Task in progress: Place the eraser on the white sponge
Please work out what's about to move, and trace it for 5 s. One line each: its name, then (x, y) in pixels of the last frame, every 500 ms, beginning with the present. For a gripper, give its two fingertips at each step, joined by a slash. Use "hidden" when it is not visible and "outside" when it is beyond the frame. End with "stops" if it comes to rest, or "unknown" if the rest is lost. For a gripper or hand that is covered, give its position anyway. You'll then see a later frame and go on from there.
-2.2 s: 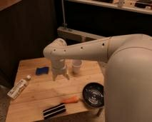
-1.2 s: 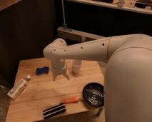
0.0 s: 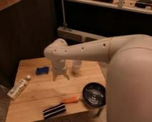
robot's right gripper: (54, 79)/(69, 78) (60, 79)/(72, 74) (71, 73)/(77, 63) (71, 73)/(75, 62) (66, 83)/(65, 68) (68, 89)/(66, 74) (69, 96)/(66, 81) (71, 107)/(68, 92) (71, 109)/(68, 93) (69, 110)/(65, 95) (66, 116)/(59, 100)

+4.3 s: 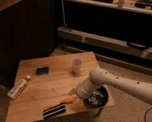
black eraser with white stripes: (54, 111) (54, 111) (54, 111) (54, 111) (54, 111) (54, 111) (54, 111) (54, 111) (54, 111) (54, 111) (47, 105)
robot's right gripper: (71, 108)/(68, 93) (66, 114)/(59, 99) (64, 118)/(58, 102) (62, 118)/(56, 101) (61, 116)/(55, 100) (61, 116)/(56, 101) (61, 116)/(56, 101) (60, 116)/(54, 102) (58, 112)/(55, 106) (56, 109)/(56, 108) (50, 102)/(49, 101)

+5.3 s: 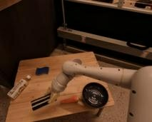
black eraser with white stripes: (43, 101) (43, 92) (43, 83) (43, 74) (44, 70) (43, 68) (43, 67) (42, 64) (40, 62) (40, 63) (40, 64)
robot's right gripper: (45, 97)/(45, 96) (42, 85)/(42, 84) (45, 77)/(44, 76) (46, 72)/(46, 71) (47, 68)/(46, 67) (47, 67)/(46, 66) (46, 67)/(46, 66) (45, 62)/(45, 62) (43, 61)/(43, 60) (43, 62)/(43, 61) (43, 63)/(43, 62)

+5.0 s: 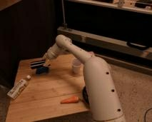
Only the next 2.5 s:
black eraser with white stripes: (40, 64) (41, 64) (41, 64) (41, 66) (42, 67) (41, 68)
robot's right gripper: (43, 63)/(43, 62) (43, 63)/(43, 62) (43, 63)/(43, 62) (44, 64)/(43, 63) (44, 65)/(44, 65) (43, 66)/(43, 66)

